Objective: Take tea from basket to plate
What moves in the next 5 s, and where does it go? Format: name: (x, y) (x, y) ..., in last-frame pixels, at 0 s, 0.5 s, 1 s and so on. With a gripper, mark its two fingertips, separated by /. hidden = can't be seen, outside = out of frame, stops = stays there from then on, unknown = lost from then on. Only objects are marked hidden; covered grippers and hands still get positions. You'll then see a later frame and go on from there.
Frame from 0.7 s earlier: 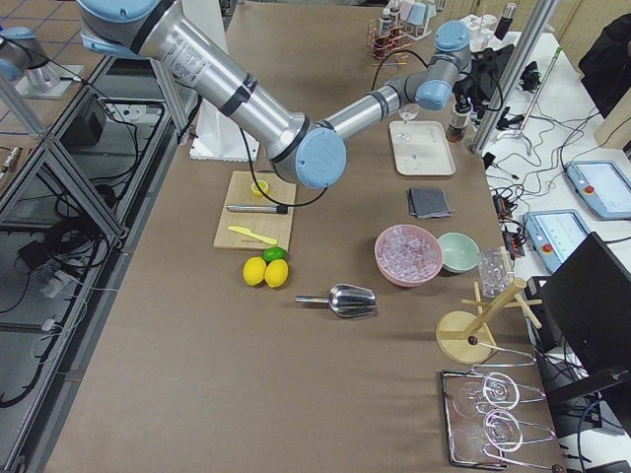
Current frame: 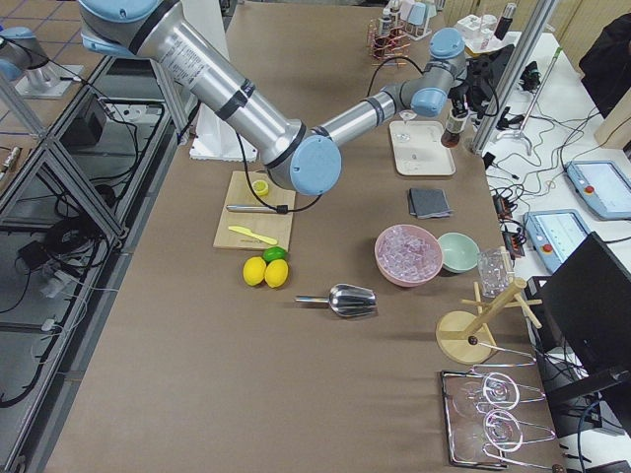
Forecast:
tea bottle with white cap: (455, 127) (444, 133) (433, 140) (430, 142) stops
robot's right gripper: (458, 106)/(460, 114) (447, 116)/(449, 125) (439, 121)/(440, 130) (434, 122)/(435, 130) (437, 123)/(438, 131) (438, 124)/(439, 132) (438, 128)/(440, 135) (438, 127)/(439, 135) (438, 125)/(440, 135) (437, 118)/(441, 137) (434, 115)/(438, 136)

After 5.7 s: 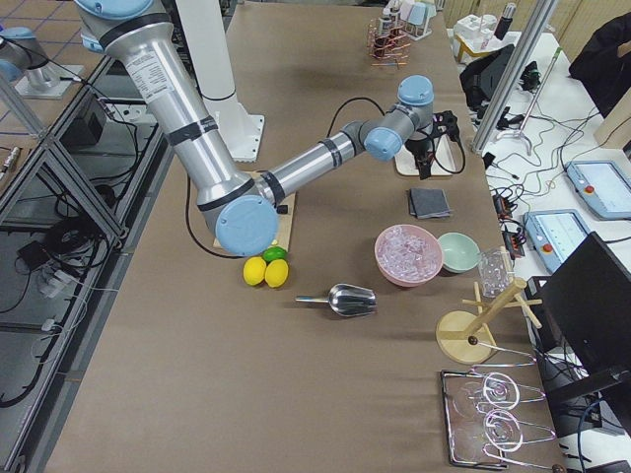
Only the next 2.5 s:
robot's right gripper: (415, 155)/(423, 178) (395, 209)/(405, 235) (370, 283)/(378, 316) (345, 311)/(349, 347) (343, 315)/(347, 351) (340, 321)/(343, 357)

